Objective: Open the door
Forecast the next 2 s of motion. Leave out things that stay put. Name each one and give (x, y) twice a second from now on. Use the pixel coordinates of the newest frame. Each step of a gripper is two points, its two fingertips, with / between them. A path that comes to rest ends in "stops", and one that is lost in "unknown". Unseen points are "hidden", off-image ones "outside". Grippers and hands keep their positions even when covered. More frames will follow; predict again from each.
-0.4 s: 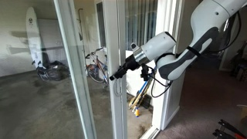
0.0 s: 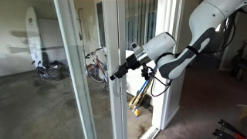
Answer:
gripper: (115, 73)/(111, 79) (115, 72)/(113, 79) (112, 64)/(113, 73) (124, 75)/(127, 85) (142, 80)/(144, 89)

